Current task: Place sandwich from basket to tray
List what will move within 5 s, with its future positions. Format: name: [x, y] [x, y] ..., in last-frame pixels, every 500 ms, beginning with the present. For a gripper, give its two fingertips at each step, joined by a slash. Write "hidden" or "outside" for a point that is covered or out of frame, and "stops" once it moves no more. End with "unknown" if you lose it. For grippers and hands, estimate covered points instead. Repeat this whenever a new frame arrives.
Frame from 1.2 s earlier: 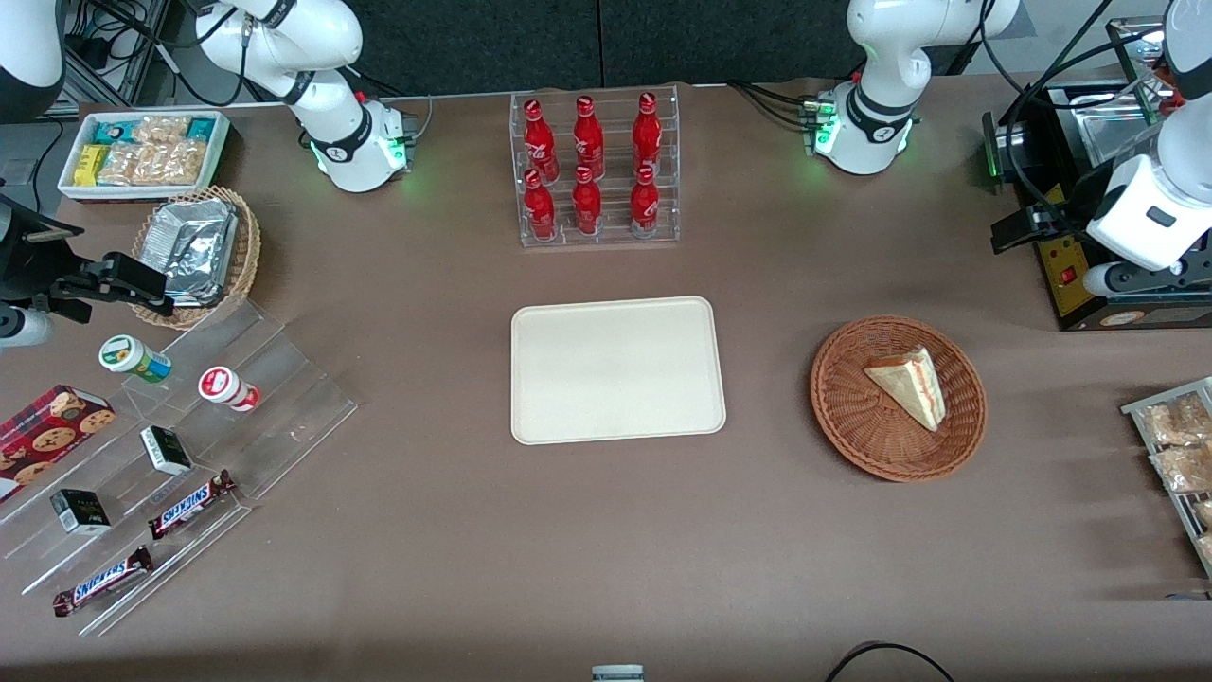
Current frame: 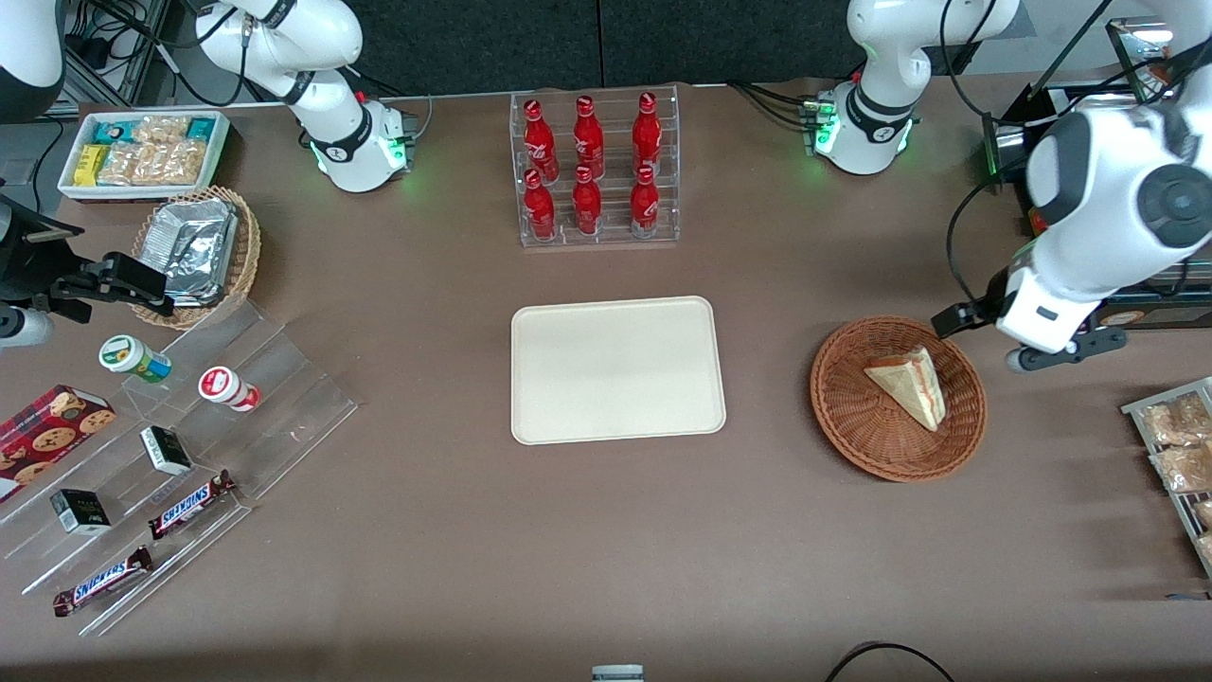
triangular sandwich: [911, 385] [911, 385] [911, 385] [911, 385] [911, 385] [879, 385] [841, 385] [803, 385] [704, 377] [641, 379] [622, 378]
gripper: [942, 332]/[1000, 316] [924, 369]/[969, 342] [914, 378]/[952, 348] [902, 380]/[939, 351] [897, 379]/[927, 354] [910, 376]/[921, 367] [906, 377]/[913, 373] [800, 354]/[809, 351] [697, 340]/[706, 339] [640, 343]/[649, 343] [615, 346]/[624, 346]

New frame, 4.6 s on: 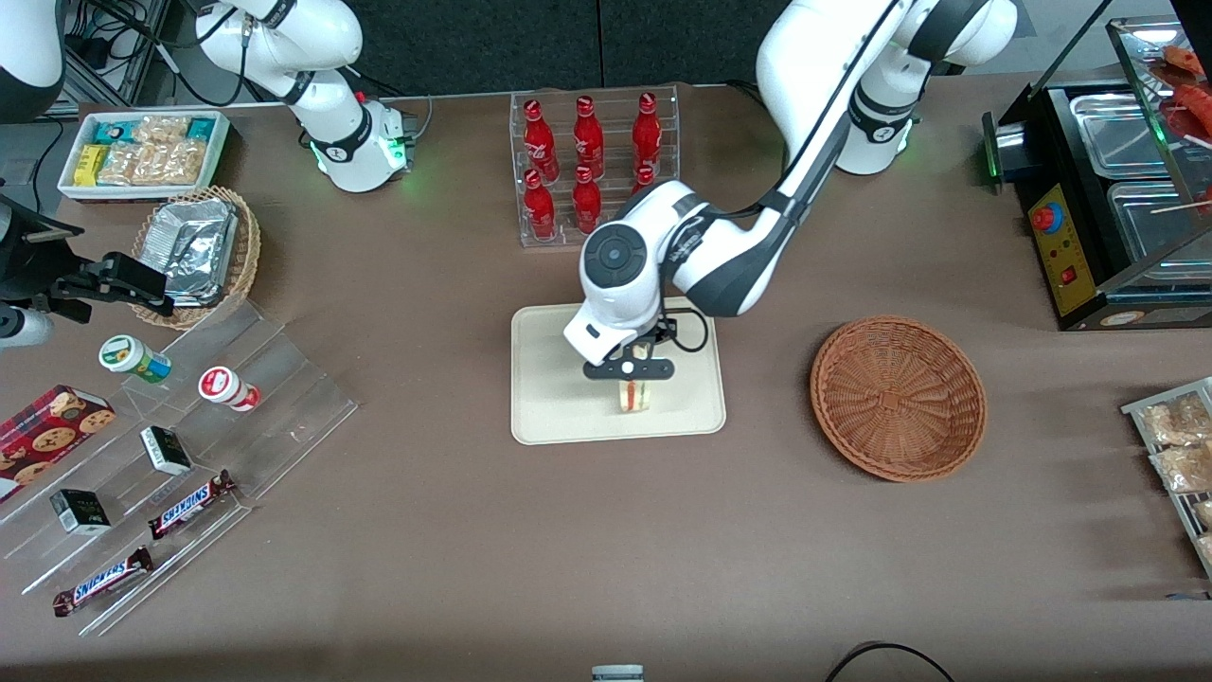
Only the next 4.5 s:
gripper: [632, 345]/[640, 345] [613, 346]/[621, 346] [611, 345]/[619, 344] [611, 348]/[619, 348] [600, 351]/[625, 349] [587, 351]/[636, 346] [611, 359]/[666, 346] [695, 398]/[753, 384] [785, 377]/[847, 368] [899, 310]/[970, 317]

